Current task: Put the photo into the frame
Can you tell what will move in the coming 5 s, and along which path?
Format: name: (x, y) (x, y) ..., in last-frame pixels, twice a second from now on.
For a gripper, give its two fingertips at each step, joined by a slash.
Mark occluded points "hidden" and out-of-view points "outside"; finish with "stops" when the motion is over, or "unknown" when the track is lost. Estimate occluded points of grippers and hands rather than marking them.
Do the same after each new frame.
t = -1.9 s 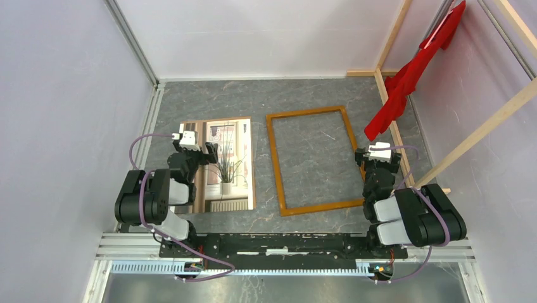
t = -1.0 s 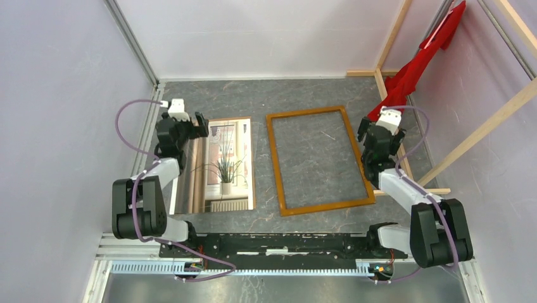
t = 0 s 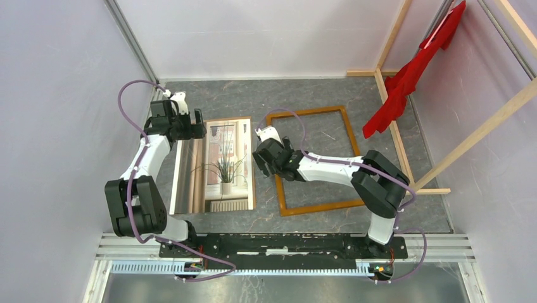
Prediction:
wooden picture frame: (316, 159) (316, 159) (314, 157) (292, 143) (271, 134) (258, 137) (256, 137) (266, 135) (282, 133) (294, 134) (298, 139)
robot's left gripper: (184, 132)/(205, 131) (184, 135)/(205, 134) (185, 136)/(206, 136) (187, 136)/(208, 138) (198, 129)/(218, 134) (204, 115)/(224, 121) (218, 105)/(239, 111) (234, 101)/(255, 108) (241, 100)/(262, 108) (236, 109)/(257, 117) (231, 115)/(252, 124)
robot's right gripper: (267, 166)/(286, 156) (272, 173)/(288, 166) (274, 172)/(278, 171) (257, 150)/(259, 149) (237, 131)/(240, 132) (233, 124)/(235, 126) (242, 120)/(246, 125) (254, 112)/(265, 118) (279, 108)/(291, 109) (308, 114)/(314, 114) (326, 125)/(332, 125)

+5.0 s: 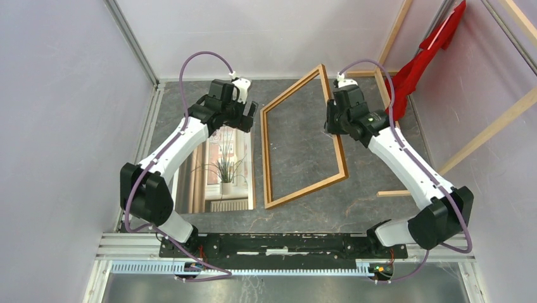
wooden picture frame: (299, 140) (295, 148) (294, 150) (304, 154) stops
photo of a potted plant: (214, 165) (212, 165) (211, 165) (211, 165) (211, 165) (211, 165) (211, 165) (209, 165) (201, 163) stops
clear plastic sheet: (214, 165) (212, 165) (211, 165) (211, 165) (211, 165) (211, 165) (211, 165) (209, 165) (201, 163) stops
robot's left gripper: (231, 115)/(251, 123) (227, 114)/(248, 122) (224, 113)/(245, 122) (223, 113)/(244, 122) (215, 113)/(236, 121) (159, 130)/(182, 132) (143, 153)/(166, 154) (141, 156)/(164, 157) (141, 157)/(163, 157) (134, 147)/(156, 147) (139, 153)/(159, 153)
robot's right gripper: (326, 126)/(333, 126) (334, 148)/(339, 148) (336, 153)/(341, 152) (344, 155)/(352, 153) (332, 147)/(354, 145) (253, 159)/(272, 151) (236, 187)/(254, 179) (234, 190)/(252, 183) (221, 187)/(239, 182) (232, 155)/(249, 153) (230, 149)/(247, 148)

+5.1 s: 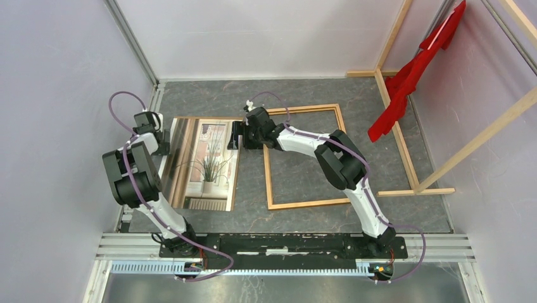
wooden picture frame: (307, 155) (307, 155) (307, 155) (307, 155) (307, 155) (307, 155) (307, 155) (307, 155) (305, 154) (296, 155) (276, 158)
clear plastic sheet: (201, 163) (205, 163) (205, 163) (205, 160) (210, 158) (215, 156) (291, 134) (344, 109) (351, 103) (340, 108) (320, 115)
robot's left gripper: (141, 153)/(162, 153) (146, 154)/(166, 155) (147, 154)/(166, 155) (147, 154)/(166, 155) (147, 154)/(166, 155) (148, 153)/(171, 154) (191, 125)/(212, 135) (249, 132)/(266, 141) (257, 150)/(271, 158) (245, 148)/(256, 154) (224, 147)/(237, 157)
robot's right gripper: (230, 147)/(246, 147) (228, 145)/(245, 145) (228, 144)/(244, 145) (218, 136)/(233, 135) (216, 140)/(224, 140) (238, 130)/(238, 130) (315, 108)/(315, 108) (358, 90)/(358, 90) (360, 89)/(360, 89) (354, 91)/(354, 91) (335, 97)/(335, 97)

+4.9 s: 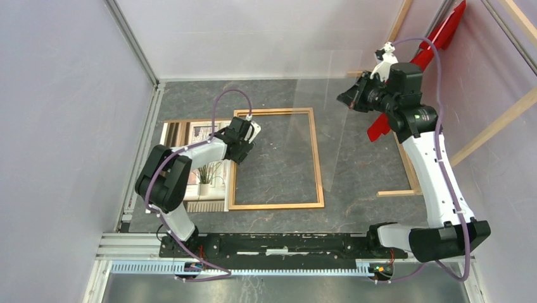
clear plastic sheet: (321, 116) (307, 107) (284, 133) (273, 160) (272, 164) (272, 173) (272, 173) (272, 173) (270, 170) (265, 160) (268, 159)
robot's left gripper: (226, 148)/(237, 157) (203, 109)/(224, 118) (180, 120)/(203, 125) (183, 137)/(205, 142) (194, 150)/(214, 157) (202, 159)/(220, 168) (202, 161)/(220, 170) (202, 160)/(221, 169) (204, 161)/(222, 171) (202, 155)/(220, 165) (198, 147)/(217, 156)
robot's right gripper: (338, 97)/(338, 97) (313, 88)/(313, 88) (288, 108)/(288, 108) (293, 148)/(293, 148) (290, 152)/(300, 157) (295, 172)/(308, 178) (296, 181)/(312, 185) (293, 191)/(307, 195) (293, 191)/(299, 192) (293, 164)/(293, 164) (296, 156)/(296, 156)

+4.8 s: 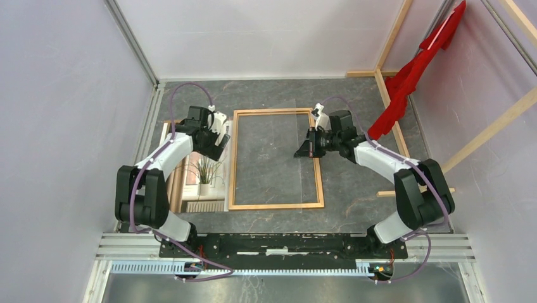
clear plastic sheet: (267, 161) (270, 156) (272, 152) (273, 152) (274, 151) (274, 151) (274, 151) (274, 153) (274, 154) stops
robot's right gripper: (295, 155)/(295, 155) (298, 153)/(298, 153) (304, 149)/(304, 149) (306, 147)/(306, 147) (307, 147)/(307, 147) (307, 147)/(307, 147) (307, 146)/(307, 146) (305, 145)/(305, 145) (303, 144)/(307, 146) (301, 142)/(315, 144) (301, 141)/(317, 142)

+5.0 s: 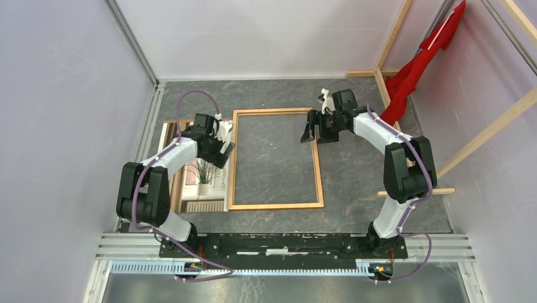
wooden picture frame: (276, 158) (277, 158) (280, 157) (282, 157) (282, 157) (282, 157) (289, 156) stops
clear plastic sheet: (275, 158) (276, 158) (280, 157) (282, 157) (282, 157) (282, 157) (289, 156) stops
robot's left gripper: (205, 154)/(224, 164) (210, 153)/(227, 164) (217, 147)/(235, 158) (205, 133)/(224, 142) (143, 143)/(166, 144) (130, 157)/(154, 156) (127, 159)/(151, 158) (135, 158)/(158, 158) stops
robot's right gripper: (301, 141)/(317, 142) (305, 137)/(322, 138) (309, 143)/(326, 144) (289, 156)/(307, 154) (209, 154)/(227, 147) (217, 163)/(234, 157) (220, 161)/(239, 156) (222, 156)/(240, 153) (219, 156)/(236, 153) (219, 157)/(236, 153) (219, 161)/(236, 156)

